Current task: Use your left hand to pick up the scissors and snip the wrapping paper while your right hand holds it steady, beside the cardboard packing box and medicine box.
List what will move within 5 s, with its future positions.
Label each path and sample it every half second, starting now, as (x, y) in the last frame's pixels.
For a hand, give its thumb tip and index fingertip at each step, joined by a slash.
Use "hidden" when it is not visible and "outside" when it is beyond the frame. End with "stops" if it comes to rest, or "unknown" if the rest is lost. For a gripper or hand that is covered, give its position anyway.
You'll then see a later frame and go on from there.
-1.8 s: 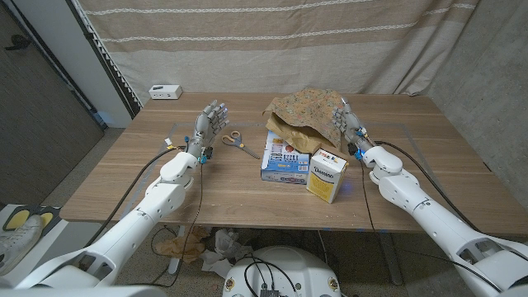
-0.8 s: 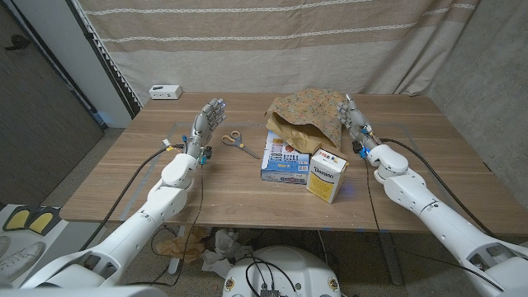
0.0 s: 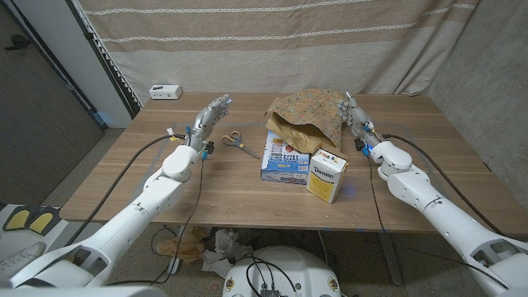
left robot hand: (227, 95)/(229, 98) (229, 97)/(228, 93) (230, 99)/(226, 92) (230, 101)/(224, 90) (231, 103)/(222, 89) (234, 106)/(224, 87) (236, 108)/(226, 90) (237, 109)/(227, 93) (237, 110)/(228, 93) stops

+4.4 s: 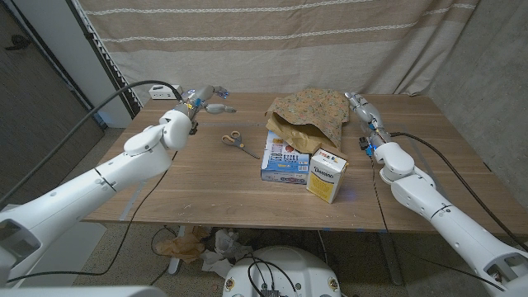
left robot hand: (236, 111)/(228, 93) (236, 113)/(230, 94) (237, 115)/(232, 94) (237, 118)/(234, 96) (237, 122)/(237, 98) (238, 124)/(238, 101) (238, 125)/(240, 102) (237, 124)/(241, 102) (235, 126)/(242, 105) (231, 126)/(241, 105) (228, 128)/(239, 109)

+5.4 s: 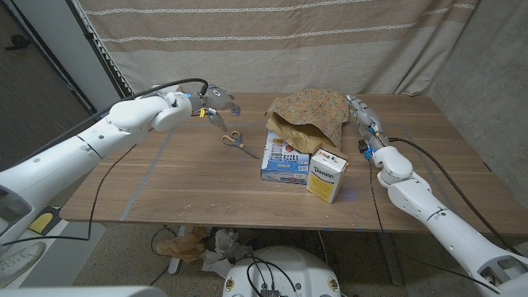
left robot hand: (226, 130)/(238, 113) (227, 133)/(240, 116) (230, 137)/(243, 121) (230, 141)/(246, 127) (230, 143)/(245, 131) (229, 144)/(244, 134) (229, 145)/(243, 136) (229, 147)/(243, 139) (229, 148)/(243, 141) stops

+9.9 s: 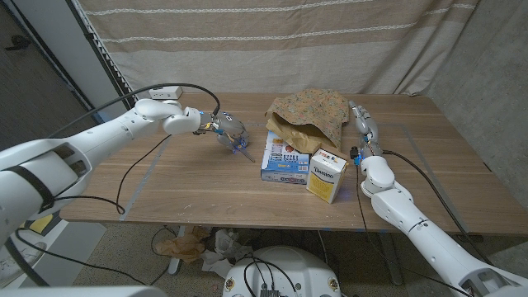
scissors with beige handles: (237, 145) (237, 145) (237, 145) (238, 145) (237, 145) (235, 145) (234, 145) (235, 144) (240, 139) (244, 132) (248, 127)
left robot hand: (235, 151)/(240, 148) (235, 151)/(240, 148) (236, 150)/(241, 148) (236, 149)/(242, 148) (236, 149)/(241, 148) (234, 150)/(240, 148) (233, 150)/(239, 148) (235, 149)/(240, 146) (239, 142)/(244, 139) (243, 135)/(249, 132) (246, 129)/(253, 127)

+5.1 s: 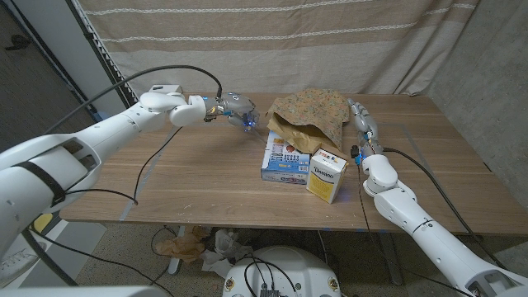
scissors with beige handles: (248, 126) (250, 117) (252, 108) (256, 98) (260, 88) (265, 83) (269, 80) (273, 77) (276, 74) (274, 71) (271, 68)
left robot hand: (247, 128)/(253, 125) (249, 119)/(255, 116) (253, 110)/(258, 107) (256, 100)/(261, 97) (259, 90)/(265, 87) (265, 85)/(270, 82) (268, 82)/(273, 77) (273, 79)/(276, 73) (279, 75)/(278, 68) (278, 72)/(275, 64) (275, 68)/(271, 62)

